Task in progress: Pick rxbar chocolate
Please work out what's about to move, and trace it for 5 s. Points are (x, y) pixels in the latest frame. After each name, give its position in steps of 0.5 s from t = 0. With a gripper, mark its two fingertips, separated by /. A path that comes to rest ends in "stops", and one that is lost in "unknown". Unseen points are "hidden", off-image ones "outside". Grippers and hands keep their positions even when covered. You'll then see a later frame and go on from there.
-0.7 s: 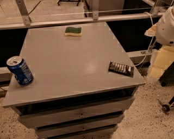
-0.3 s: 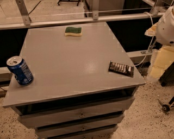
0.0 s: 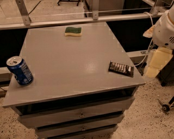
black chocolate RXBAR: (121, 69) (121, 69) (121, 69) (121, 69) (121, 68) (120, 66) (117, 67) (115, 62) (112, 58) (109, 53) (106, 56)
robot gripper with yellow fingers: (147, 79)/(144, 35) (137, 76)/(141, 40) (129, 75)/(137, 45) (124, 76)/(134, 50) (120, 73)/(128, 55) (117, 68)/(121, 58) (117, 62)/(116, 60) (114, 57)/(114, 55) (111, 51)/(110, 50) (107, 46)/(107, 44) (104, 49)/(104, 47)

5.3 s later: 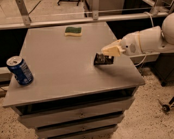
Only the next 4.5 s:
black chocolate RXBAR: (104, 59) (101, 64) (100, 70) (100, 70) (100, 70) (100, 70) (100, 70) (100, 70) (101, 69) (97, 66)
robot gripper with yellow fingers: (103, 52)/(102, 50) (102, 58)/(101, 56) (101, 63)/(101, 60) (99, 74)/(109, 54) (96, 79)/(110, 53) (92, 79)/(106, 57) (91, 76)/(100, 60) (92, 73)/(98, 62) (93, 70)/(96, 65) (89, 67)/(92, 63)

